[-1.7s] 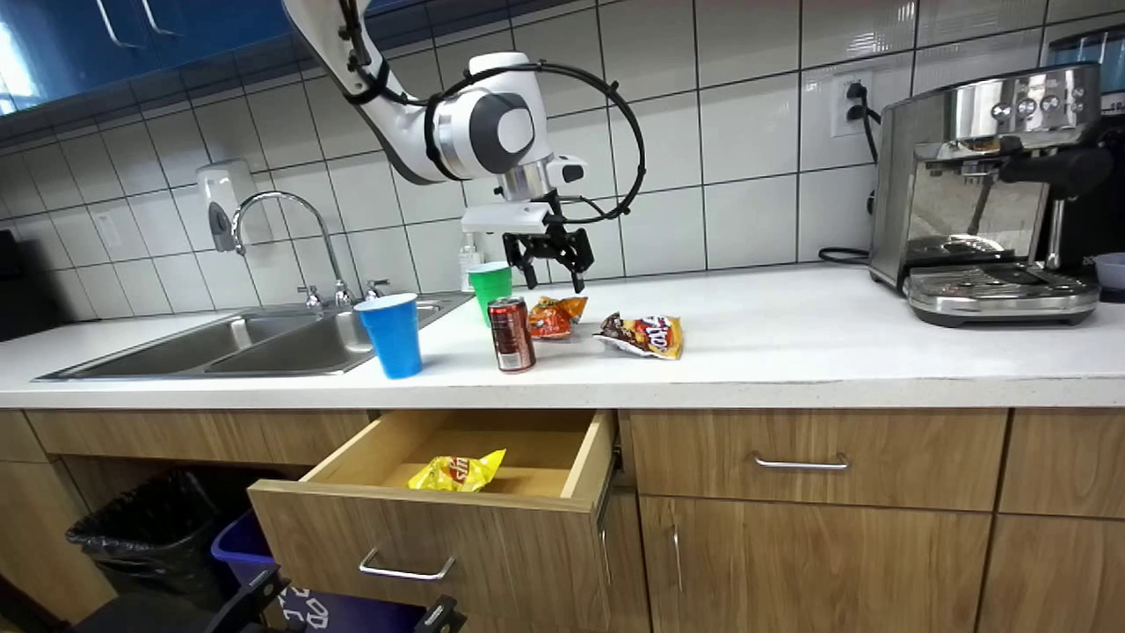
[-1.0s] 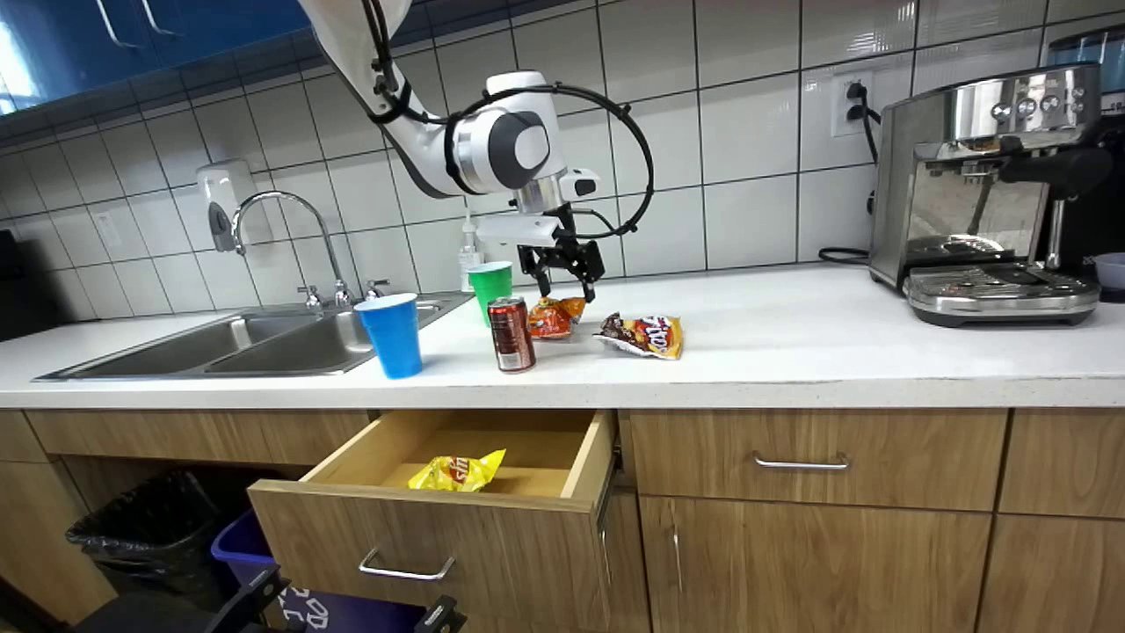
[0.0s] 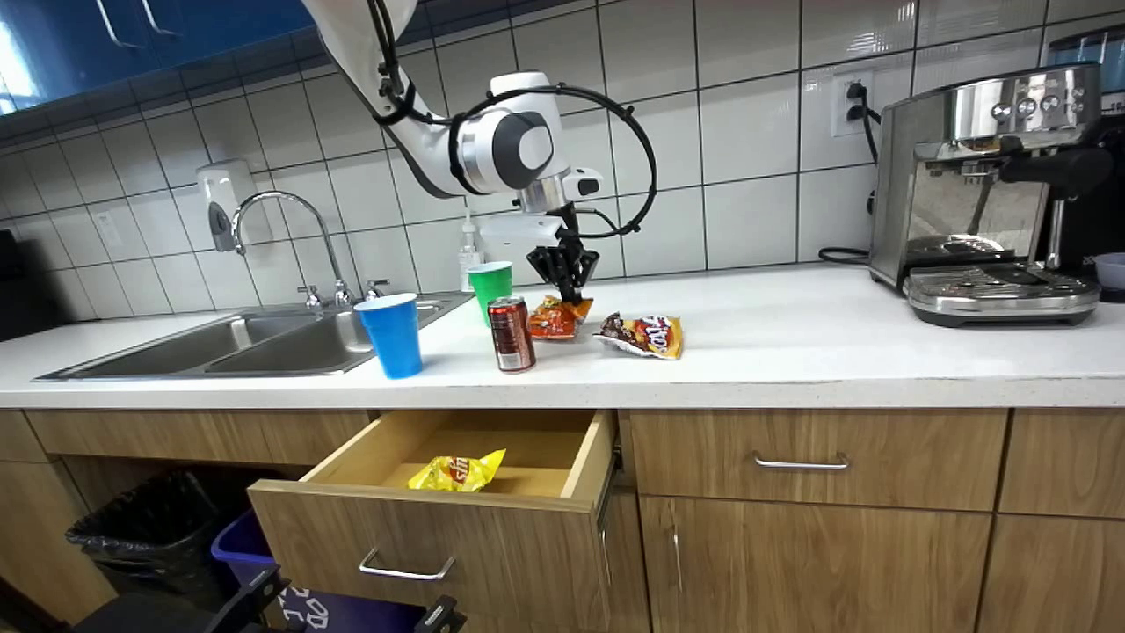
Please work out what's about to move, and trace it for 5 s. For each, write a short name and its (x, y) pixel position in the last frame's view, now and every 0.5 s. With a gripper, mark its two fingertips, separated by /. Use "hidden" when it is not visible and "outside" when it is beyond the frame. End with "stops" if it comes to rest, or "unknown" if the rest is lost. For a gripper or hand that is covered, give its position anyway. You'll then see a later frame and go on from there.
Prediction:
orange chip bag: (557, 318) (558, 306) (560, 294) (559, 281) (549, 262) (540, 246) (529, 247) (514, 252) (492, 265) (469, 295) (453, 329)
gripper: (579, 306)/(569, 305) (575, 307)/(574, 307) (576, 294)/(576, 294) (572, 260)/(572, 260) (561, 239)/(561, 239) (551, 225)/(551, 225) (539, 227)/(538, 227) (523, 227)/(522, 227) (500, 240)/(499, 240) (473, 272)/(473, 272) (457, 304)/(457, 304)

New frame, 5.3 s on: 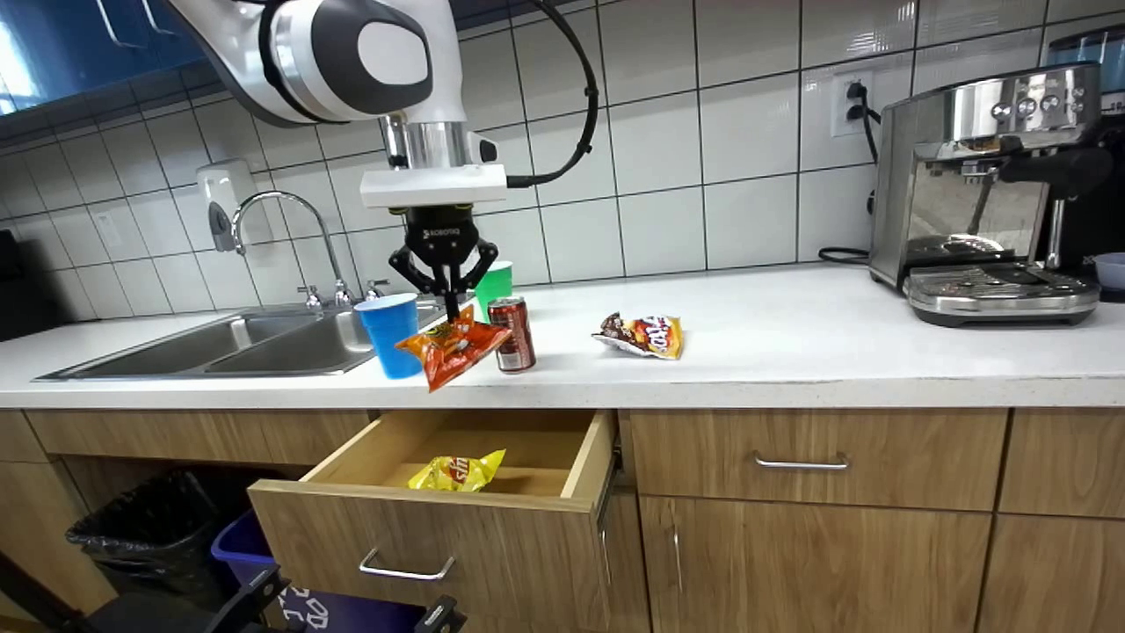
orange chip bag: (452, 348) (458, 374) (460, 391) (460, 408) (469, 438) (507, 470) (522, 480) stops
gripper: (456, 321)/(455, 321) (461, 346)/(460, 347) (461, 370)/(460, 370) (461, 383)/(460, 384) (463, 390)/(461, 390) (482, 383)/(443, 394) (493, 359)/(427, 378) (486, 320)/(418, 337) (500, 271)/(434, 284) (537, 241)/(473, 249) (584, 241)/(527, 243)

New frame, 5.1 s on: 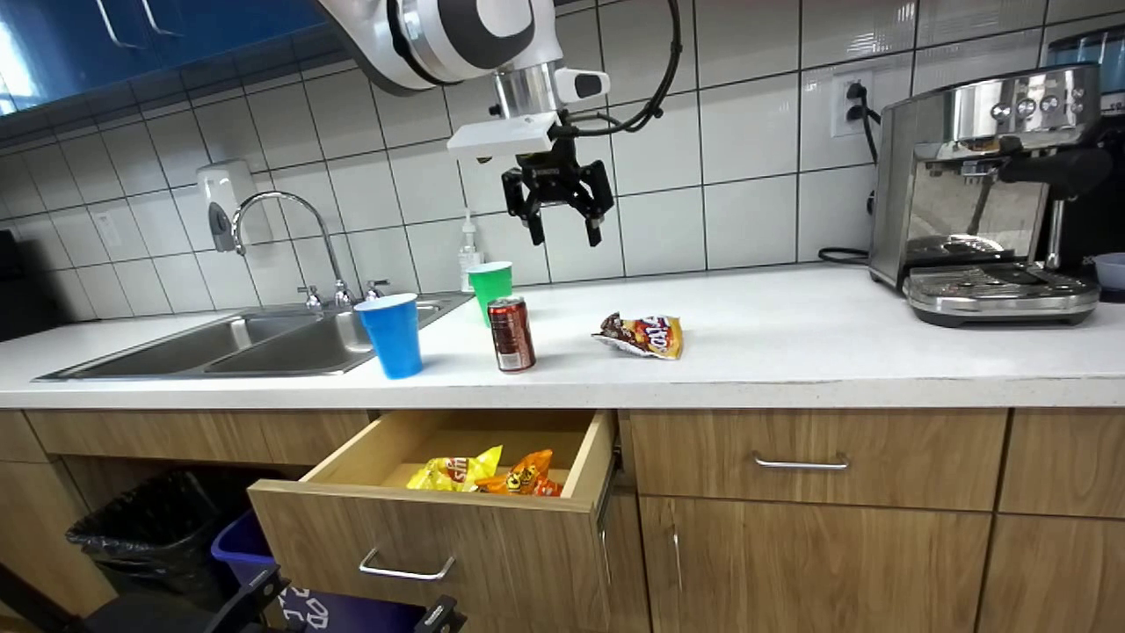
gripper: (596, 245)/(542, 246) (598, 250)/(544, 250) (598, 249)/(544, 250) (606, 254)/(556, 252) (633, 265)/(594, 258) (639, 286)/(607, 278) (646, 298)/(619, 288) (651, 312)/(625, 302) (652, 326)/(627, 315) (653, 332)/(634, 323) (646, 331)/(642, 329)

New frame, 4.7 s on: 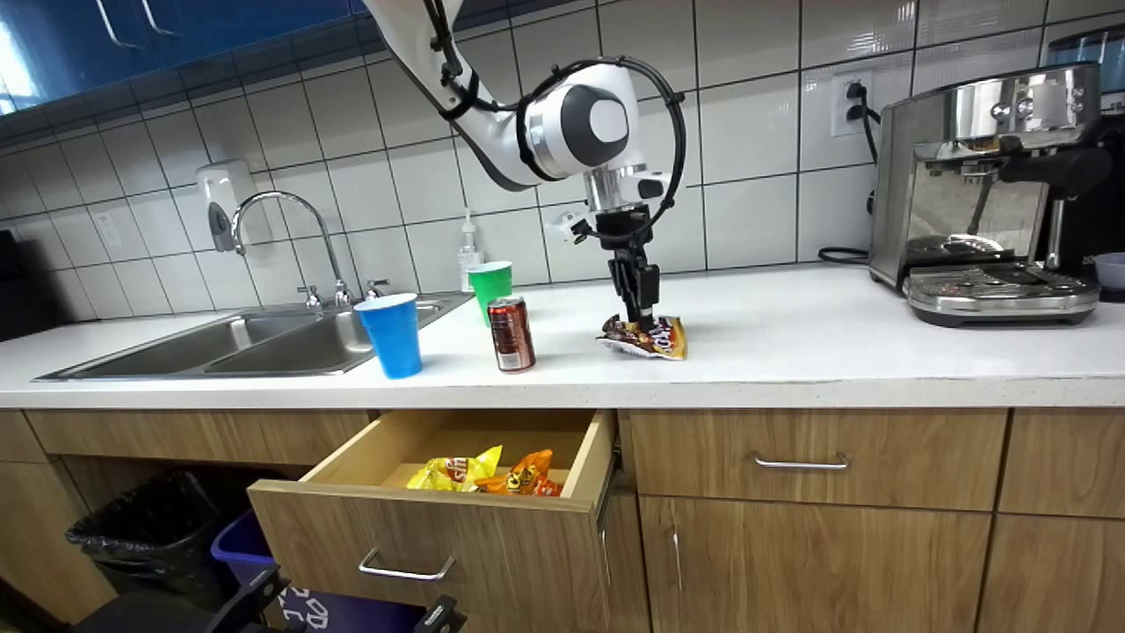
brown and yellow Fritos bag: (643, 338) (650, 333) (657, 328) (647, 307) (636, 285) (616, 273) (587, 274) (569, 281) (551, 296) (529, 314) (491, 339)
gripper: (650, 333)/(638, 327) (645, 329)/(644, 329) (649, 321)/(649, 321) (651, 294)/(651, 294) (633, 275)/(633, 275) (606, 265)/(605, 265) (572, 268)/(572, 268) (555, 273)/(554, 273) (541, 286)/(540, 286) (515, 305)/(514, 305) (476, 332)/(476, 332)

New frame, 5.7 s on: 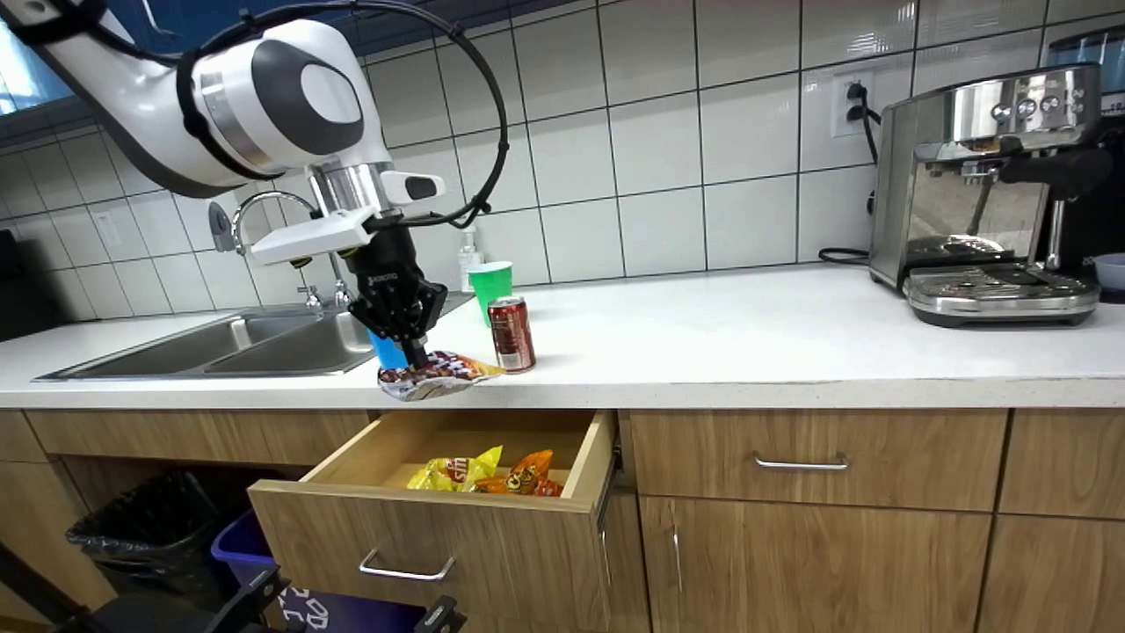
brown and yellow Fritos bag: (436, 375) (416, 393) (404, 410) (403, 450) (403, 475) stops
gripper: (422, 365)/(421, 365) (398, 383)/(398, 383) (388, 400)/(387, 400) (403, 404)/(375, 405) (430, 384)/(377, 384) (468, 366)/(416, 368) (477, 357)/(424, 360) (477, 357)/(424, 360) (477, 358)/(423, 361) (464, 363)/(408, 363) (461, 354)/(402, 355)

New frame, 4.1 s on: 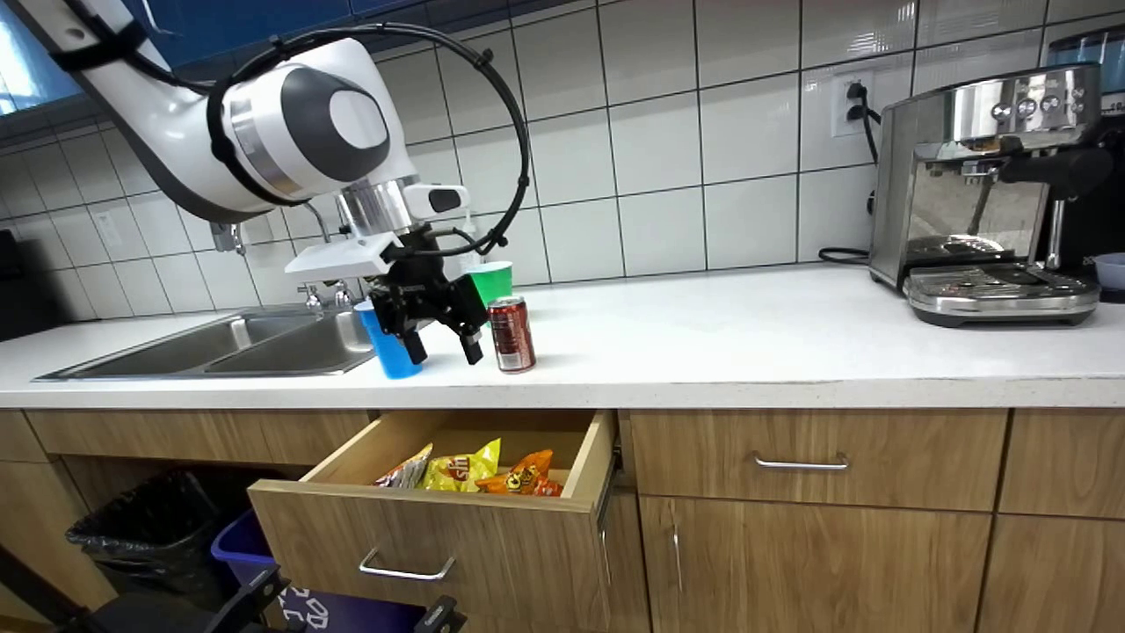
gripper: (475, 360)/(421, 362) (462, 363)/(404, 363) (459, 359)/(399, 361) (446, 389)/(380, 389) (433, 408)/(362, 409) (432, 420)/(357, 426) (432, 422)/(357, 428) (429, 437)/(352, 443) (419, 471)/(339, 475) (410, 499)/(327, 507) (425, 515)/(346, 523)

